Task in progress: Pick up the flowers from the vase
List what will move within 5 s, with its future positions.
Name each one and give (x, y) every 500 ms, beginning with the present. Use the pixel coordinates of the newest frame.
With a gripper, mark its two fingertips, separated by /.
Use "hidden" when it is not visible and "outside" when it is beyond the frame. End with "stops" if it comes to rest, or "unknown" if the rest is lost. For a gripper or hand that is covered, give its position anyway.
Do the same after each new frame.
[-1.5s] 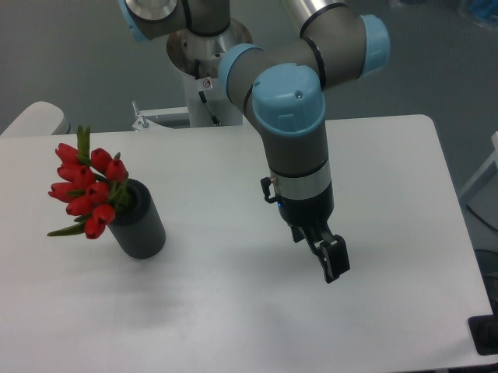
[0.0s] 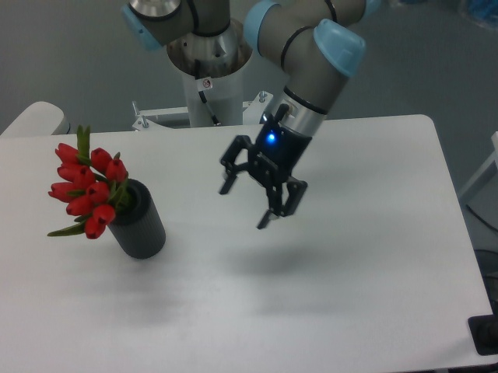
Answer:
red tulip bouquet: (93, 191) (93, 191) (93, 191) (93, 191) (93, 191) (93, 191) (93, 190) (91, 188) (97, 190) (108, 179) (109, 164)
dark grey cylindrical vase: (136, 219) (136, 219) (136, 219) (136, 219) (136, 219) (136, 219) (135, 219) (134, 220) (140, 221) (159, 231) (158, 232)
gripper: (259, 222)/(224, 191) (188, 211)/(155, 175) (155, 212)/(129, 175) (151, 213)/(127, 176) (139, 208)/(117, 171) (125, 212)/(104, 174) (118, 215)/(98, 176) (110, 208)/(103, 194) (117, 212)/(110, 200) (124, 206)/(115, 194) (120, 189)/(111, 178)

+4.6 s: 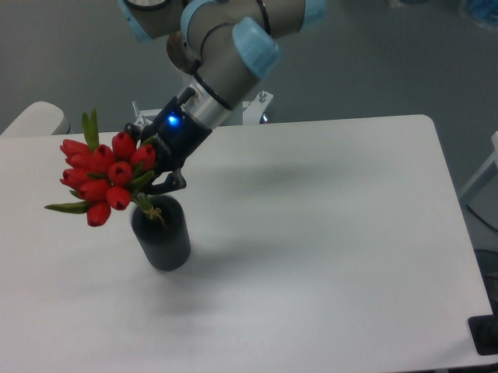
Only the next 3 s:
red tulip bouquet: (110, 178) (109, 162) (117, 141) (146, 117) (209, 163) (272, 208) (307, 234)
gripper: (127, 204)/(117, 193) (120, 188)/(111, 177) (125, 175)/(114, 164) (147, 157)/(134, 145) (224, 181)/(210, 170) (298, 245)/(282, 236) (321, 266)/(306, 258)

